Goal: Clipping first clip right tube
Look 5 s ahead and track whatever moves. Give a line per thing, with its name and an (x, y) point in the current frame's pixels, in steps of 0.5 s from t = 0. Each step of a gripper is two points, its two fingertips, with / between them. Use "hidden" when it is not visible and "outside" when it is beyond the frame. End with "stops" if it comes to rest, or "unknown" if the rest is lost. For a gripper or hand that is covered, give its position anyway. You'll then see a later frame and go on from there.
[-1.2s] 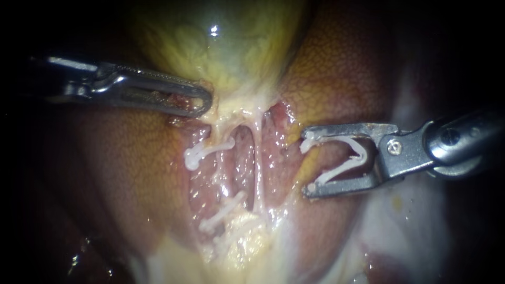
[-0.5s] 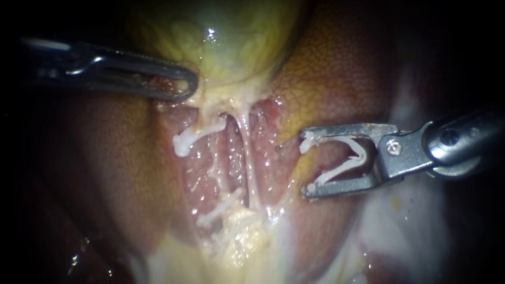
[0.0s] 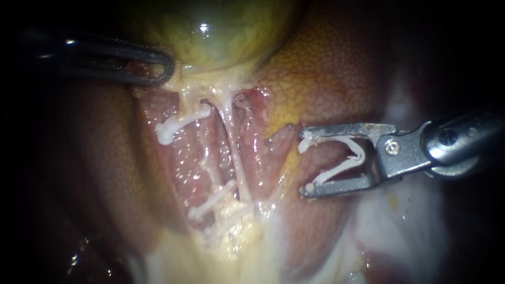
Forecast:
white surgical clip: (336, 159) (327, 153) (308, 155) (285, 165) (269, 165) (275, 166) (281, 166) (275, 168) (263, 174) (249, 182) (244, 196)
left gripper: (174, 65)/(170, 72) (173, 65)/(170, 71) (178, 69)/(175, 75) (181, 72)/(178, 79) (181, 74)/(178, 80) stops
right gripper: (301, 133)/(301, 192) (294, 126)/(292, 186) (277, 133)/(274, 186) (258, 145)/(254, 194) (242, 148)/(238, 196) (248, 150)/(246, 197) (252, 149)/(252, 197) (246, 152)/(244, 199) (234, 159)/(234, 205) (219, 169)/(225, 214) (212, 188)/(218, 226)

